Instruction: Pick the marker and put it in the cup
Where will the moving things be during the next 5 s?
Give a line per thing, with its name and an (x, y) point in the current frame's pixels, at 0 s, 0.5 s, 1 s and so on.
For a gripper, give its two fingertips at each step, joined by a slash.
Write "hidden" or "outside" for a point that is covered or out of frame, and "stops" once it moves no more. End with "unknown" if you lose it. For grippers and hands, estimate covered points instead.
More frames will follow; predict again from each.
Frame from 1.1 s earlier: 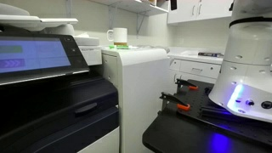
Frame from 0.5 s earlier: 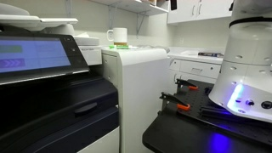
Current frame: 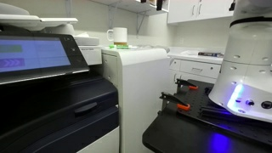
gripper: (157, 10)/(142, 3) (144, 20)/(125, 15) (139, 25)/(121, 21) (136, 29)/(121, 27) (131, 32)/(122, 30) (130, 39)/(128, 38) (126, 43)/(125, 42) (126, 45)/(126, 45) (123, 44)/(123, 44) (124, 41)/(124, 41) (126, 43)/(124, 42)

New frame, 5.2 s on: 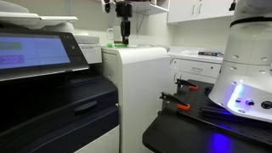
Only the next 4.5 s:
green marker: (119, 45) (119, 43) (119, 40) (132, 27) (138, 16) (133, 9) (124, 8) (121, 22) (120, 33) (120, 34)
gripper: (126, 44)/(125, 44) (125, 46)/(125, 45) (125, 40)/(124, 40) (140, 25)/(138, 25) (143, 11)/(141, 12) (136, 3)/(133, 4) (125, 2)/(122, 2) (122, 10)/(120, 11) (123, 17)/(119, 18) (128, 14)/(118, 14)

